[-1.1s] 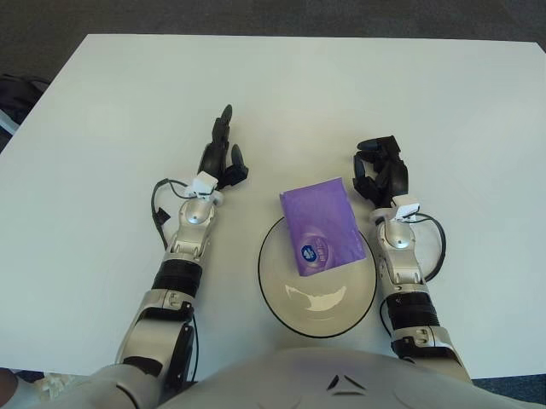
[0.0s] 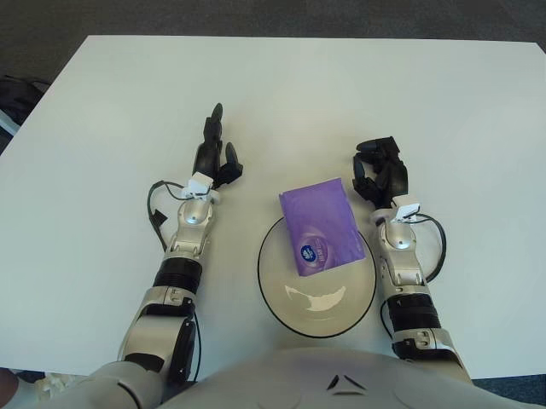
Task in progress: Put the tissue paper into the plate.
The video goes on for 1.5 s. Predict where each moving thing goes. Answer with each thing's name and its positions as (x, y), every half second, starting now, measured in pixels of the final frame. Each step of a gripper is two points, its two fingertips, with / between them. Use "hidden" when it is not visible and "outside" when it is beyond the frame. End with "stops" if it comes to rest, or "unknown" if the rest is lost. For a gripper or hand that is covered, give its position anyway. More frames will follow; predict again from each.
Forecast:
right gripper: (356, 157)/(358, 147) (357, 158)/(358, 148) (357, 161)/(362, 141) (357, 164)/(367, 131)

